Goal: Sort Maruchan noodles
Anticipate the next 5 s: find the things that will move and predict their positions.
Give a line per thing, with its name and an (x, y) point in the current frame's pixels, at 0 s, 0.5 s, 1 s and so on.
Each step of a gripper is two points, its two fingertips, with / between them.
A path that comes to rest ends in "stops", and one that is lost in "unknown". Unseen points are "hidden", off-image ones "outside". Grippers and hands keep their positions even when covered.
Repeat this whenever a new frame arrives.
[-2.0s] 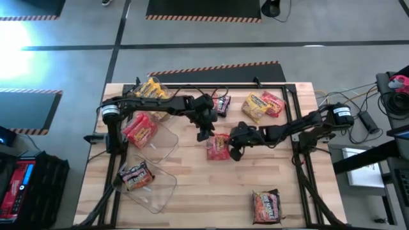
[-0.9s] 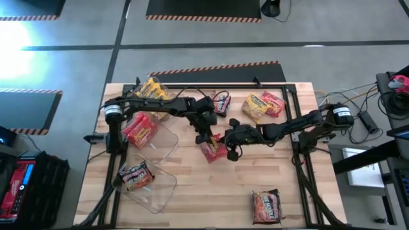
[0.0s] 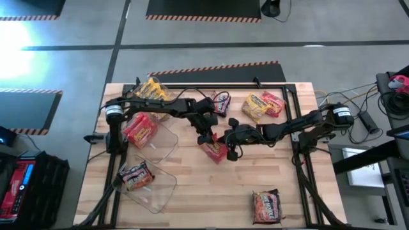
red Maruchan noodle packet: (214, 148) (214, 149) (215, 149) (214, 151) (213, 151) (213, 151) (214, 149) (216, 146) (217, 142) (216, 141) (214, 138)
robot's left gripper: (213, 139)/(213, 144) (213, 140)/(213, 142) (213, 140)/(213, 143) (213, 143)/(213, 145) (214, 143)/(213, 145) (214, 143)/(214, 145) (215, 140)/(214, 144) (217, 134)/(216, 139) (203, 129)/(203, 136) (207, 132)/(207, 138) (209, 131)/(210, 138)
robot's right gripper: (217, 140)/(217, 140) (218, 141)/(218, 141) (225, 144)/(226, 139) (224, 147)/(226, 140) (220, 153)/(221, 146) (219, 154)/(220, 148) (220, 153)/(220, 150) (222, 148)/(222, 145) (223, 142)/(223, 138) (218, 143)/(218, 139) (219, 137)/(218, 133)

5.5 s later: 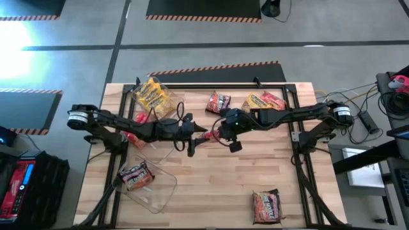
red Maruchan noodle packet: (213, 135) (209, 135) (210, 134) (210, 135) (201, 119) (189, 118) (172, 125) (162, 127) (159, 127) stops
robot's left gripper: (209, 132)/(210, 139) (208, 132)/(210, 139) (208, 133)/(209, 138) (208, 133)/(209, 138) (199, 116)/(201, 121) (184, 115)/(187, 119) (166, 123)/(170, 126) (157, 126)/(161, 129) (154, 125)/(158, 128) (151, 124)/(155, 127) (150, 127)/(154, 129)
robot's right gripper: (217, 136)/(216, 132) (215, 134)/(214, 130) (216, 135)/(215, 131) (222, 137)/(220, 128) (230, 133)/(229, 125) stops

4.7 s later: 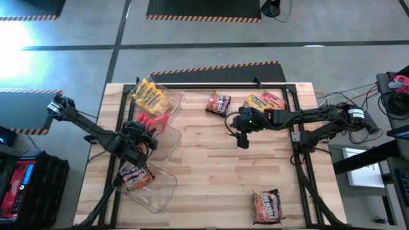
red Maruchan noodle packet: (157, 125) (156, 129) (153, 132) (152, 133) (150, 134) stops
black yakisoba noodle packet: (219, 103) (219, 103) (219, 103) (219, 103) (219, 103) (219, 103) (219, 103) (218, 103) (217, 113) (216, 125) (219, 134)
robot's left gripper: (151, 125)/(155, 128) (149, 129)/(154, 131) (145, 125)/(152, 128) (165, 123)/(172, 128) (186, 127)/(191, 134) (197, 126)/(203, 132) (193, 115)/(199, 121) (191, 115)/(196, 121) (190, 116)/(196, 122) (191, 117)/(196, 124) (206, 130)/(209, 137)
robot's right gripper: (229, 134)/(230, 127) (229, 134)/(230, 127) (229, 134)/(230, 127) (229, 134)/(230, 127) (229, 134)/(230, 127) (227, 133)/(227, 125) (223, 125)/(225, 118) (218, 106)/(222, 102) (215, 108)/(219, 103) (215, 136)/(217, 130) (225, 137)/(228, 131)

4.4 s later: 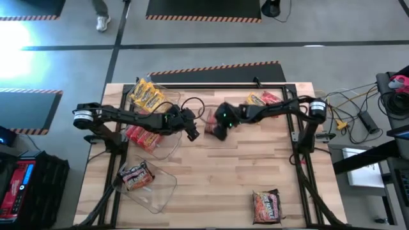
black yakisoba noodle packet: (216, 123) (218, 132) (220, 139) (220, 139) (222, 139) (222, 139) stops
robot's left gripper: (191, 116)/(196, 122) (204, 128)/(207, 135) (211, 134)/(213, 141) (210, 135)/(212, 142) (211, 136)/(212, 143) (210, 137)/(212, 143) (209, 137)/(211, 143) (208, 138)/(210, 145) (208, 138)/(210, 144) (209, 136)/(211, 142) (211, 132)/(213, 139)
robot's right gripper: (215, 130)/(218, 124) (223, 137)/(225, 130) (230, 140)/(234, 136) (229, 140)/(233, 138) (229, 140)/(233, 137) (229, 139)/(233, 136) (227, 139)/(231, 136) (223, 141)/(227, 138) stops

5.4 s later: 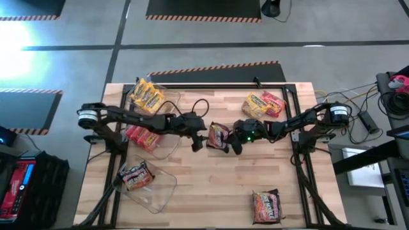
black yakisoba noodle packet: (219, 137) (216, 137) (213, 137) (211, 137) (210, 138) (210, 136) (210, 135) (200, 127) (183, 140) (175, 161) (171, 173)
robot's left gripper: (207, 130)/(209, 138) (207, 129)/(209, 136) (207, 127)/(208, 137) (208, 129)/(209, 140) (208, 128)/(209, 140) (208, 132)/(208, 141) (206, 132)/(207, 137) (195, 124)/(197, 128) (180, 138)/(183, 142) (171, 158)/(174, 162) (167, 171)/(169, 176)
robot's right gripper: (224, 140)/(225, 138) (222, 141)/(222, 137) (219, 140)/(219, 136) (216, 138)/(216, 134) (214, 139)/(213, 135) (214, 139)/(213, 135) (217, 136)/(217, 132) (221, 138)/(221, 134) (223, 142)/(222, 138) (224, 141)/(224, 137) (224, 139)/(224, 135)

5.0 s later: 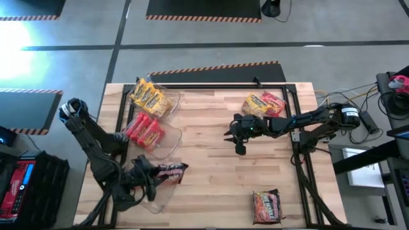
black yakisoba noodle packet: (171, 173) (161, 173) (151, 172) (151, 178) (151, 180) stops
robot's left gripper: (167, 171)/(169, 176) (156, 175)/(158, 181) (146, 171)/(150, 174) (140, 171)/(147, 176) (143, 168)/(151, 175) (175, 157)/(180, 166) (201, 159)/(204, 169) (199, 142)/(204, 151) (204, 137)/(208, 145) (203, 132)/(207, 139) (203, 129)/(208, 135)

